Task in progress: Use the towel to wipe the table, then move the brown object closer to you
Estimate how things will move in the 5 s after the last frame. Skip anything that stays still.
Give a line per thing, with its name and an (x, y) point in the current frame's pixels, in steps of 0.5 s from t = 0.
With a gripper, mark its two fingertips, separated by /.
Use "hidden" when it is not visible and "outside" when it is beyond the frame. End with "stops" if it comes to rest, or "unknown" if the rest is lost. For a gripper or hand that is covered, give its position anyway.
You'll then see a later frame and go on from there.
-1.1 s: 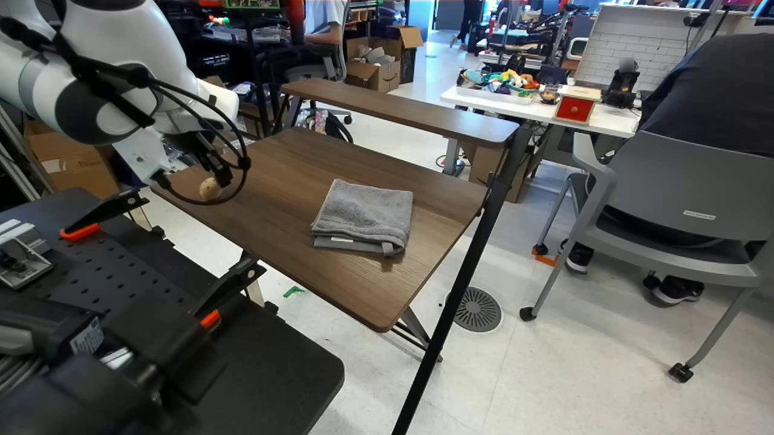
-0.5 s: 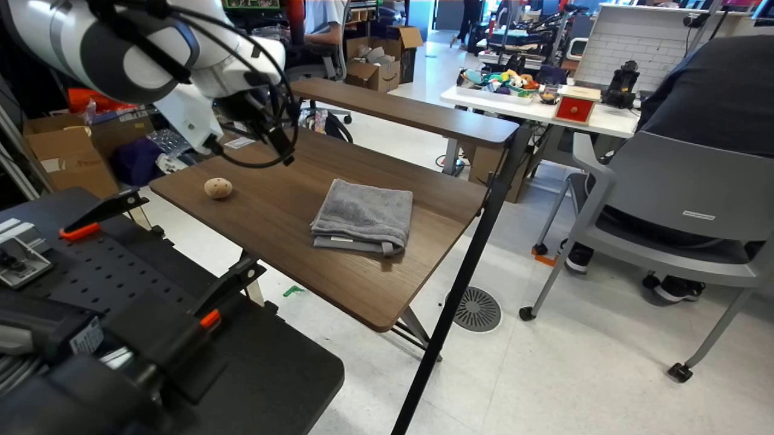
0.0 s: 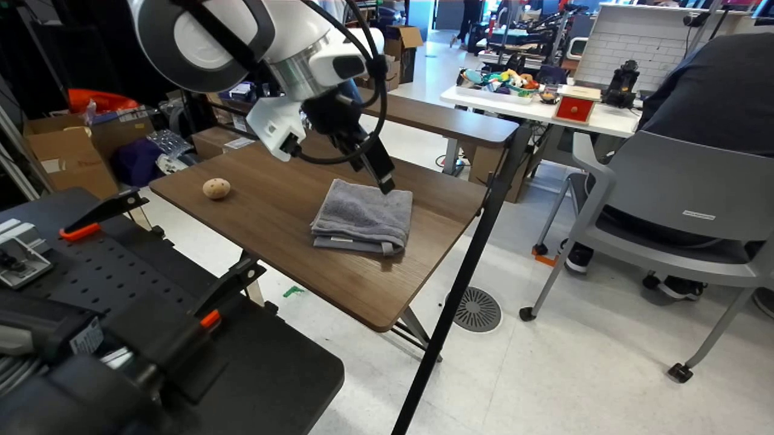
folded gray towel: (364, 216) (364, 216) (364, 216) (363, 216) (342, 205) (337, 202) (333, 198) (330, 196) (330, 197) (325, 195) (298, 170)
gripper: (387, 189)/(361, 170) (353, 227)/(331, 209) (369, 216)/(349, 196) (356, 216)/(348, 189) (320, 217)/(317, 189) (296, 181)/(303, 153) (298, 181)/(305, 154) (321, 180)/(327, 153) (316, 219)/(321, 194) (313, 220)/(318, 194) (277, 178)/(284, 154)

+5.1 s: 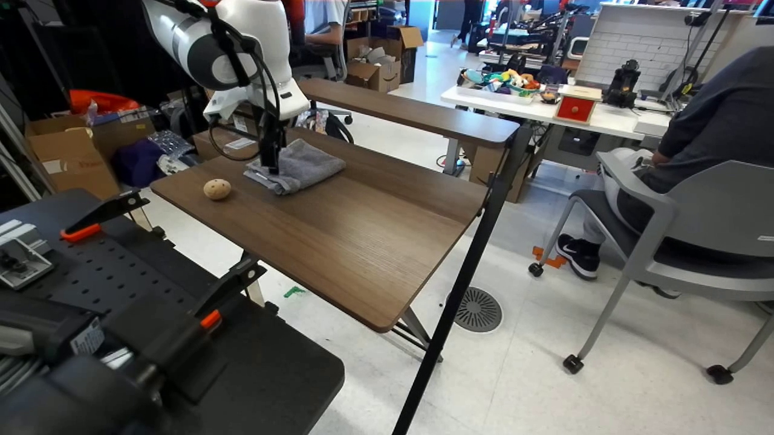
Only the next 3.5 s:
folded gray towel: (294, 167) (307, 172) (338, 188) (369, 204) (329, 189) (321, 187) (338, 195) (356, 203)
gripper: (275, 172)/(282, 147) (311, 183)/(320, 159) (337, 197)/(348, 172) (375, 225)/(386, 198) (356, 217)/(363, 190) (307, 194)/(312, 169) (360, 216)/(366, 188) (370, 210)/(370, 180)

